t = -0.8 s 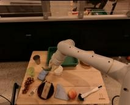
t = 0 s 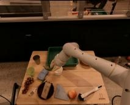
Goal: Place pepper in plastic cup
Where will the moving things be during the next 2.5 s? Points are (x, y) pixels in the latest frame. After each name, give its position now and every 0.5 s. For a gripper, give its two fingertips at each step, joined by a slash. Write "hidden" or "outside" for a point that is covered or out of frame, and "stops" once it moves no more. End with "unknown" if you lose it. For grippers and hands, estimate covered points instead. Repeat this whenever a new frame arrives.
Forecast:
green pepper: (48, 69) (49, 68) (51, 68) (51, 68) (53, 68) (55, 68)
robot's right gripper: (52, 68)/(51, 68) (53, 68)/(53, 68) (54, 68)/(54, 68) (54, 68)/(54, 67) (55, 72)/(53, 64) (57, 74)/(53, 61)

